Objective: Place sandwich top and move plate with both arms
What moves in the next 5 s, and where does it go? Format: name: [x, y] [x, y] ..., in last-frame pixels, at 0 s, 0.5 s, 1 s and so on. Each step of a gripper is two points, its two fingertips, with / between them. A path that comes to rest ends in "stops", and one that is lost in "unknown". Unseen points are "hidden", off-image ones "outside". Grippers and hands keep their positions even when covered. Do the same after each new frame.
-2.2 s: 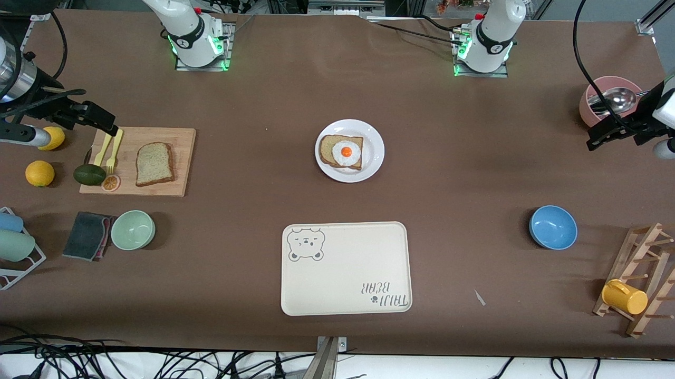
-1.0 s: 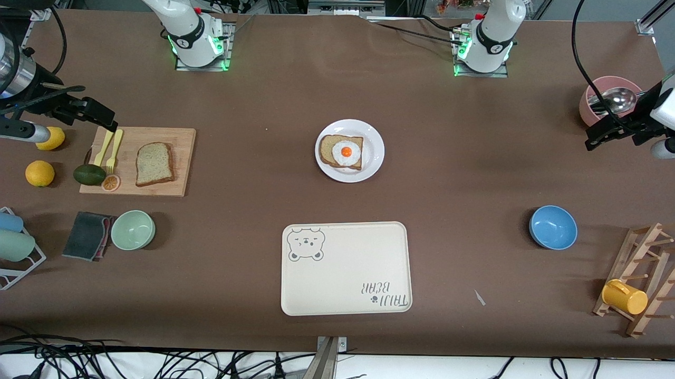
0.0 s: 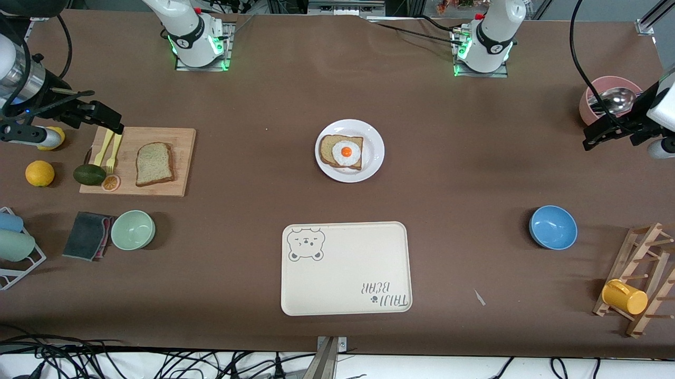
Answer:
robot's left gripper: [586, 146]/[630, 142] [586, 146]/[630, 142] [548, 158]/[587, 157] [523, 166]/[559, 167] [560, 154]/[600, 152] [570, 155]/[610, 152] stops
robot's right gripper: [81, 125]/[120, 130] [85, 131]/[123, 136] [100, 145]/[135, 149] [136, 164]/[167, 166] [147, 156]/[175, 157] [156, 157]/[178, 157] [159, 160]/[177, 159] [160, 161]/[172, 160] [160, 162]/[172, 161] [158, 166]/[171, 165] [163, 166]/[176, 165]

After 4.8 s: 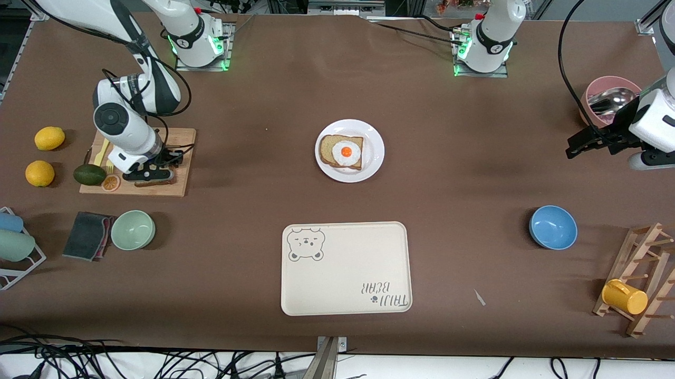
plain bread slice: [154, 164] [154, 164] [152, 165] [148, 167] hidden [207, 182] [279, 176] [318, 160] [337, 150] stops
robot's right gripper: [163, 165]/[176, 165] [164, 166]/[175, 165] [167, 166]/[168, 166] [158, 166]/[159, 166] [161, 173]/[163, 173] [221, 179]/[222, 179] [290, 166]/[292, 166] [332, 150]/[333, 150] [351, 140]/[352, 140] stops

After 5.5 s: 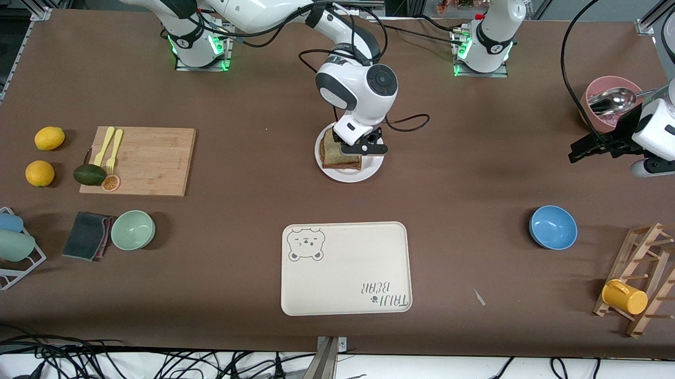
robot's left gripper: [571, 159]/[610, 154] [552, 158]/[591, 155] [500, 159]/[531, 161] [455, 160]/[480, 163] [433, 164]/[454, 168] [418, 163]/[433, 169] [403, 154]/[414, 162] [383, 148]/[394, 157] [371, 145]/[382, 154] [370, 148]/[375, 152] [372, 150]/[374, 151]
robot's right gripper: [342, 144]/[359, 145] [328, 155]/[352, 158] [262, 183]/[293, 190] [203, 189]/[236, 197] [158, 184]/[191, 191] [131, 165]/[165, 174] [130, 166]/[165, 173] [113, 167]/[149, 172] [94, 158]/[130, 163] [77, 145]/[115, 149] [74, 142]/[112, 146]

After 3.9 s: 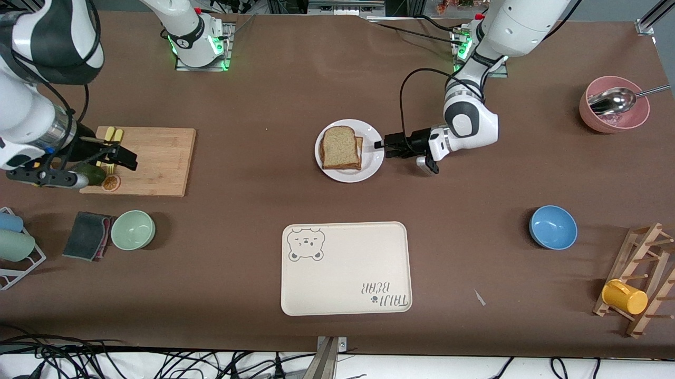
plain bread slice: [341, 147] [341, 147] [341, 147] [343, 151] [348, 160] [345, 174] [343, 201] [342, 231] [339, 260] [346, 276] [347, 278]
white round plate: [350, 151] [350, 151] [350, 151] [352, 154] [356, 162] [354, 176] [352, 200] [351, 226] [348, 253] [354, 270] [354, 272]
toast slice with fried egg: [342, 152] [342, 152] [342, 152] [344, 155] [348, 163] [346, 177] [344, 202] [344, 230] [340, 256] [348, 273] [348, 275]
robot's left gripper: [374, 146]/[385, 155] [369, 147]/[377, 152] [372, 149]/[374, 151] [373, 151]/[374, 151] [380, 159]/[380, 160] [377, 170]/[378, 171] [376, 189]/[376, 190] [374, 214]/[374, 214] [369, 239]/[370, 239] [376, 254]/[376, 254] [372, 258]/[376, 256]
robot's right gripper: [98, 162]/[134, 167] [77, 146]/[115, 150] [75, 143]/[113, 147] [81, 138]/[116, 145] stops

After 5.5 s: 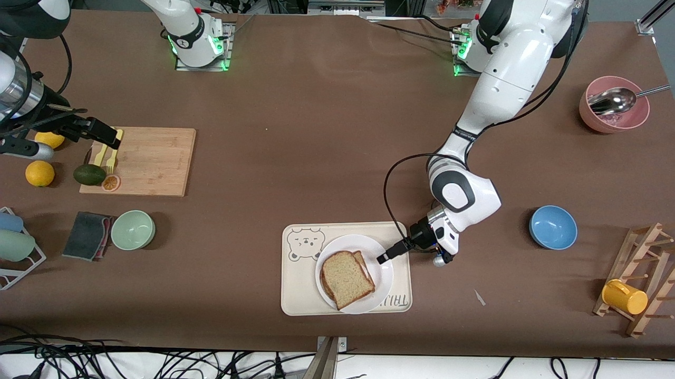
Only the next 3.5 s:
robot's left gripper: [377, 261]/[387, 256] [392, 262]/[403, 258] [412, 262]/[426, 259] [427, 243]/[446, 242] [456, 227]/[480, 227] [496, 220]/[527, 219] [553, 203]/[590, 198] [573, 171]/[615, 167]

